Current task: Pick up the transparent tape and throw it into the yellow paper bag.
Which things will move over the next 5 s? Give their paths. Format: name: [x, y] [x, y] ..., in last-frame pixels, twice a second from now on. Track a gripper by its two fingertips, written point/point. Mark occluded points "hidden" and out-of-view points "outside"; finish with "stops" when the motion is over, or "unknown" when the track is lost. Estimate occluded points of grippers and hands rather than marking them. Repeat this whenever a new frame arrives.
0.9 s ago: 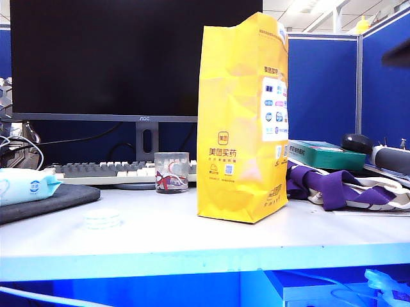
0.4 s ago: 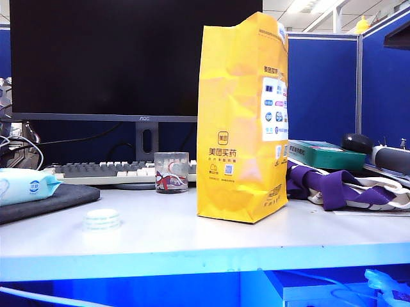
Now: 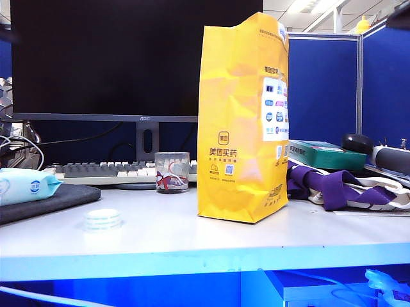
transparent tape roll: [102, 220] [102, 220] [102, 220] [102, 220] [102, 220] [102, 220] [102, 220] [102, 220] [105, 220] [107, 210] [146, 86]
robot's left gripper: outside/[10, 42] [29, 96]/[64, 79] [62, 89]/[89, 71] [50, 157]/[83, 152] [70, 169]/[104, 167] [96, 196]/[132, 206] [96, 201]/[133, 209] [92, 223]/[129, 234] [103, 226]/[128, 233] [102, 220]/[120, 227] [146, 95]/[164, 93]
robot's right gripper: [394, 21]/outside outside outside/[365, 17] [269, 16]/[295, 80] [222, 72]/[257, 126] [218, 70]/[253, 123] [220, 75]/[255, 126] [219, 75]/[254, 126] [219, 75]/[254, 126] [222, 82]/[258, 127] [224, 64]/[260, 100]

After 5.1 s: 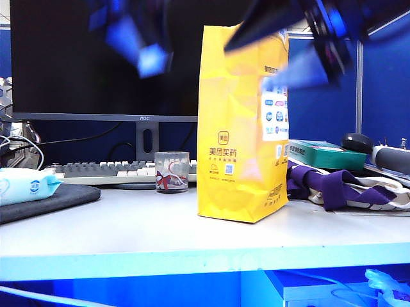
transparent tape roll: [154, 61] hidden [240, 12] hidden hidden hidden hidden hidden hidden hidden hidden
robot's left gripper: [154, 61]/[171, 56] outside outside [242, 7]/outside outside outside outside outside outside outside outside
robot's right gripper: [225, 50]/[260, 85] outside outside outside outside outside outside outside outside [388, 40]/outside outside

